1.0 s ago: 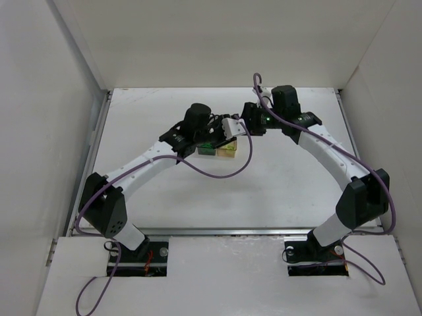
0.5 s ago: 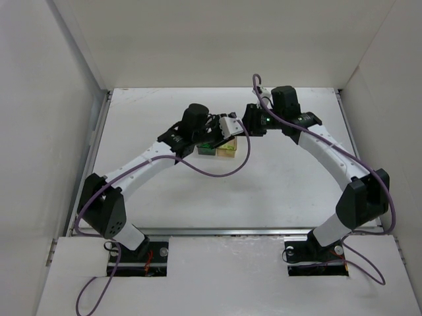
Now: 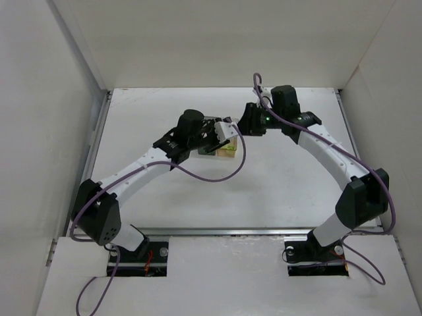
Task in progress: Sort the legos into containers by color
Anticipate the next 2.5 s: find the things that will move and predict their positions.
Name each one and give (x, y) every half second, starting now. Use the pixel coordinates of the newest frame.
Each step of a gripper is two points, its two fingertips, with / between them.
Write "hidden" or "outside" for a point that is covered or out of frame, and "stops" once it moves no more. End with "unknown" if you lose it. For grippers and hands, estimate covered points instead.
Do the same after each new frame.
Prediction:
green lego brick: hidden (217, 115) hidden (210, 133) stops
robot's left gripper: (222, 133)/(225, 140) (195, 137)/(199, 143) (192, 135)/(196, 141) (226, 121)/(230, 127) (224, 121)/(236, 138) (161, 92)/(184, 99)
robot's right gripper: (231, 132)/(236, 132) (216, 118)/(221, 120) (204, 129)/(216, 133) (253, 107)/(265, 114) (259, 116)/(273, 122) (283, 104)/(301, 113)

